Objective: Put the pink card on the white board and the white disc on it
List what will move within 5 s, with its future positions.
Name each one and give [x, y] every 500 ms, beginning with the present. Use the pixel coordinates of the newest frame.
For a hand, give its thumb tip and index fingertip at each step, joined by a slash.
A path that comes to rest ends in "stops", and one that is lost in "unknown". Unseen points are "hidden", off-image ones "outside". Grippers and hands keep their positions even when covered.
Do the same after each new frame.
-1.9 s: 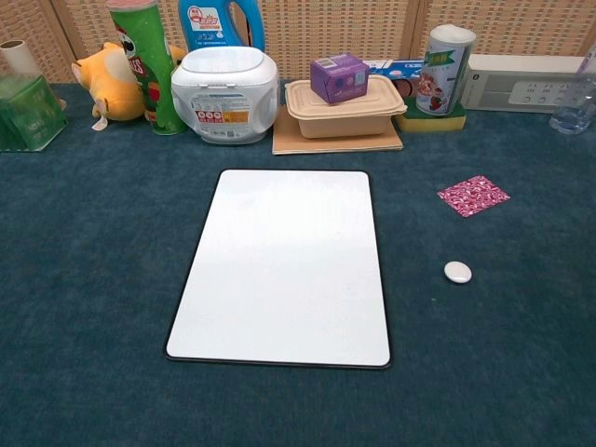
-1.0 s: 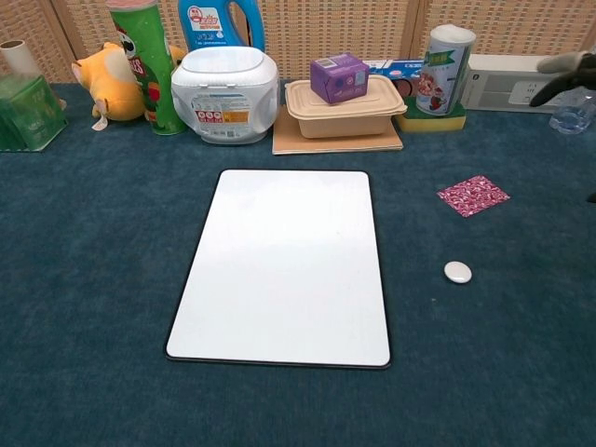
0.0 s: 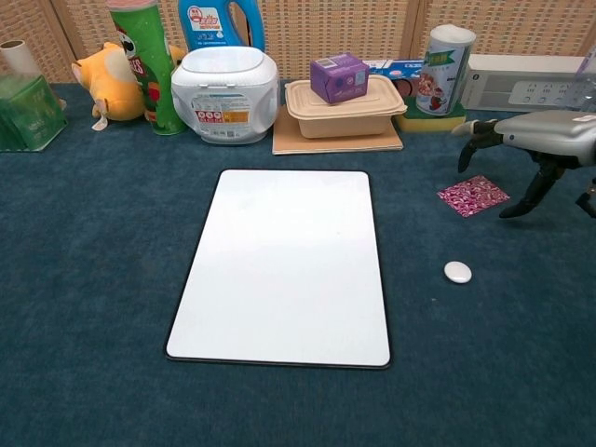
pink patterned card: [474, 196] [474, 196] [474, 196] [472, 195] [471, 195] [441, 190] [381, 189] [312, 205] [309, 229] [312, 237] [312, 237]
robot hand: [502, 215]/[461, 170] [492, 213]/[452, 170] [484, 215]/[448, 176] [486, 210]/[456, 181] [482, 211]/[454, 183] [453, 207]/[425, 177] [394, 207]/[366, 175] [325, 223]/[299, 190] [331, 234]/[294, 192] [390, 238]/[343, 194] [452, 257]/[402, 218]

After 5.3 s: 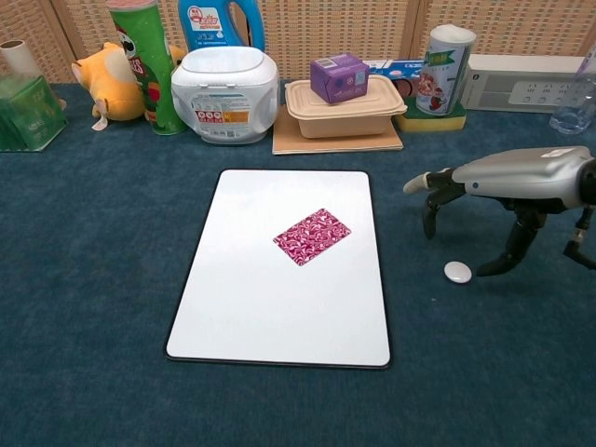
white disc: [457, 272] [457, 272] [457, 272] [461, 272] [460, 270] [451, 259] [382, 232] [323, 224] [307, 223] stops
robot hand: [480, 272]/[429, 237] [486, 288]/[444, 258] [471, 288]/[443, 264] [467, 287]/[448, 265] [464, 287]/[447, 266] [453, 275]/[437, 254] [383, 248]/[369, 227] [322, 238]/[312, 218] [306, 232]/[294, 211] [355, 217]/[327, 174] [432, 196]/[385, 120]

